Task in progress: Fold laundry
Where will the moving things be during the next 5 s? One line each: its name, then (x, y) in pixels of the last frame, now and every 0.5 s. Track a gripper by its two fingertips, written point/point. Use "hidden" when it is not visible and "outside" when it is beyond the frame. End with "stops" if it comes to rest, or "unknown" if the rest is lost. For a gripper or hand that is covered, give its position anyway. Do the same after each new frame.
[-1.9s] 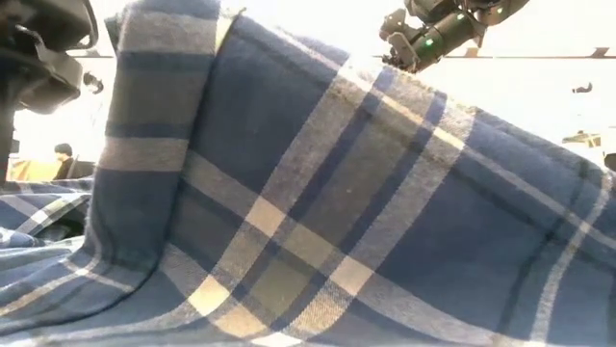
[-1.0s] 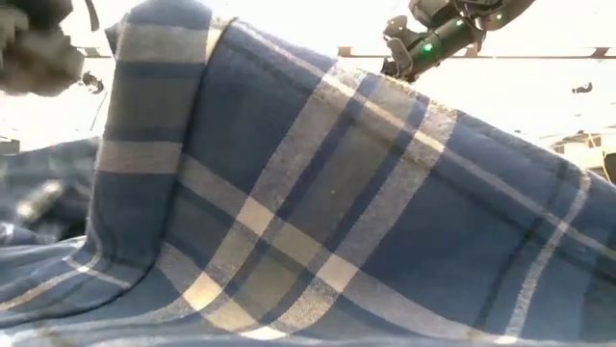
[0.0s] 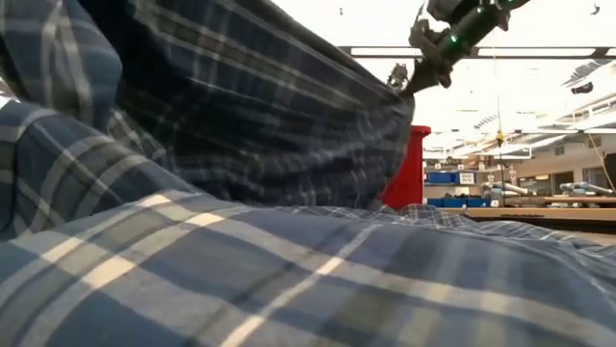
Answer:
blue plaid shirt: (260, 198) (268, 198) (284, 190) (304, 176) stops
robot's left gripper: outside outside outside outside outside (357, 29)/outside outside (281, 55)/(329, 18) (310, 86)/(351, 54) (256, 83)/(299, 54) (247, 101)/(285, 83)
robot's right gripper: (405, 104)/(406, 105) (438, 157)/(438, 157) (452, 173)/(454, 174) (472, 155)/(481, 159) (402, 98)/(403, 117) (369, 82)/(374, 99) (386, 116)/(393, 133) (418, 151)/(431, 163) (433, 184)/(445, 189) (444, 225)/(451, 227) (454, 213)/(456, 214)

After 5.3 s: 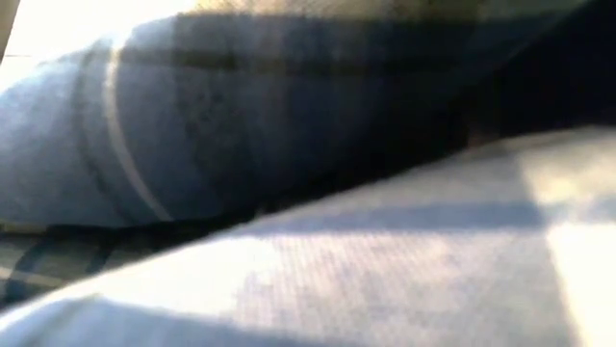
robot's left gripper: (248, 105)/(283, 88) (247, 110)/(280, 94) (246, 110)/(279, 95) (240, 117)/(271, 106) (239, 98)/(268, 83) (237, 94)/(266, 80) (237, 94)/(267, 81) (238, 95)/(268, 83) (240, 100)/(270, 88) (243, 104)/(272, 94) (245, 104)/(274, 94)
robot's right gripper: (447, 210)/(450, 211) (422, 214)/(427, 217) (425, 221)/(426, 222) (401, 194)/(402, 195) (394, 218)/(401, 221) (398, 211)/(405, 213) (399, 224)/(407, 227) (398, 216)/(405, 221) (402, 204)/(408, 209) (404, 223)/(410, 227) (394, 213)/(394, 213)

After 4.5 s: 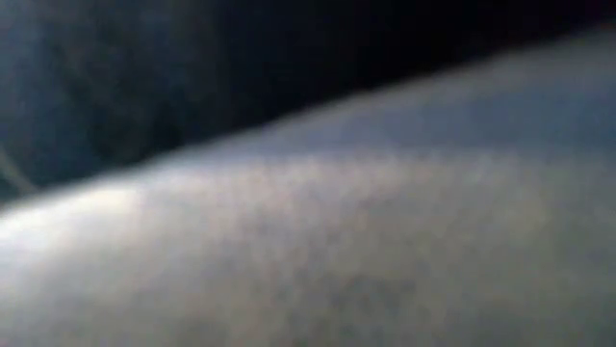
blue plaid shirt: (308, 173) (308, 173) (308, 173) (308, 173) (314, 177) (345, 195) (375, 212) (375, 214) (375, 217) (296, 199) (250, 222)
robot's left gripper: (243, 104)/(272, 94) (245, 104)/(274, 94) (246, 108)/(275, 99) (242, 103)/(271, 92) (303, 94)/(333, 75) (332, 110)/(359, 90) (299, 155)/(323, 146) (298, 149)/(323, 138) (259, 215)/(283, 205) (117, 247)/(123, 250) (267, 129)/(275, 124)
robot's right gripper: (404, 223)/(410, 227) (394, 213)/(394, 213) (353, 180)/(353, 180) (376, 174)/(381, 180) (446, 184)/(453, 190) (447, 218)/(454, 222) (402, 218)/(410, 220) (419, 204)/(424, 206) (447, 229)/(455, 231) (450, 200)/(457, 207) (400, 198)/(406, 202)

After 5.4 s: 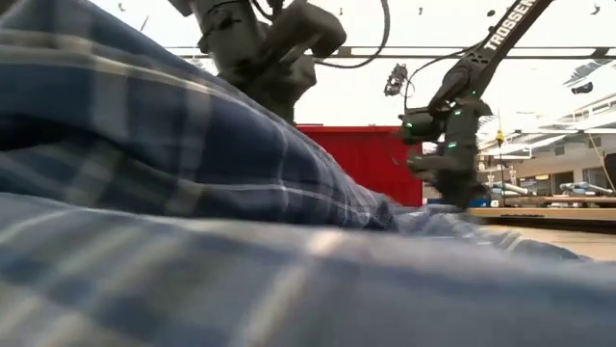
blue plaid shirt: (250, 222) (260, 218) (269, 215) (279, 212) (260, 222) (241, 231) (241, 231) (235, 231) (227, 232) (221, 233) (221, 233)
robot's left gripper: (278, 174)/(285, 170) (224, 179)/(227, 178) (239, 94)/(265, 74) (180, 218)/(211, 212) (188, 181)/(209, 176) (158, 138)/(179, 132) (144, 134)/(168, 126) (122, 131)/(148, 125) (123, 132)/(151, 126) (125, 129)/(120, 121) (133, 128)/(95, 124)
robot's right gripper: (462, 232)/(467, 234) (469, 159)/(473, 163) (453, 205)/(460, 208) (514, 235)/(521, 239) (487, 190)/(495, 197) (467, 199)/(480, 203) (466, 220)/(476, 224) (446, 183)/(446, 183) (422, 195)/(423, 195) (412, 141)/(420, 150) (372, 60)/(380, 84)

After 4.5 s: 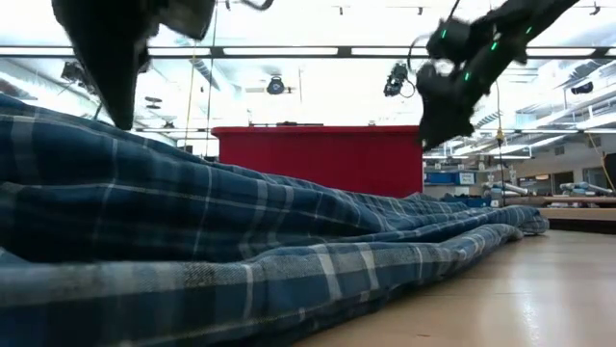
blue plaid shirt: (221, 233) (221, 233) (223, 234) (231, 238) (239, 242) (267, 244) (371, 223) (439, 178) (404, 217) (404, 217) (428, 207)
robot's left gripper: (125, 129)/(120, 121) (133, 128)/(95, 124) (47, 143)/outside (22, 152)/outside outside (14, 240)/outside (238, 252)/(231, 252) (421, 101)/(411, 77) (234, 148)/(153, 130) (258, 219)/(128, 242) (227, 306)/(217, 310)
robot's right gripper: (412, 141)/(420, 150) (372, 60)/(380, 84) (272, 64)/(296, 90) (76, 19)/(166, 96) outside/(73, 111) (246, 259)/(291, 257) outside outside outside stops

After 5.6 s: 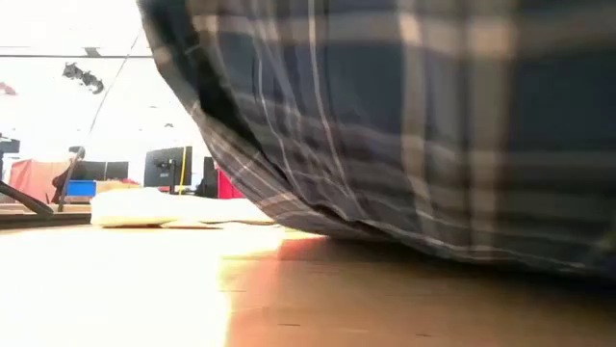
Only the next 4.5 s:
blue plaid shirt: (428, 125) (448, 135) (448, 145) (457, 169) (457, 202) (452, 207) (452, 207) (452, 215) stops
robot's left gripper: outside (302, 17)/(301, 17) (317, 67)/(317, 67) (346, 120)/(346, 120) (376, 171)/(374, 171) (374, 156)/(371, 159) (377, 129)/(373, 113) (389, 179)/(388, 173) (376, 174)/(377, 169) (330, 132)/(318, 126)
robot's right gripper: outside outside outside (575, 47)/(576, 47) (583, 163)/(584, 163) (567, 172)/outside (449, 100)/(478, 113) (477, 215)/(478, 216) (466, 195)/(479, 205) (404, 85)/(417, 107)

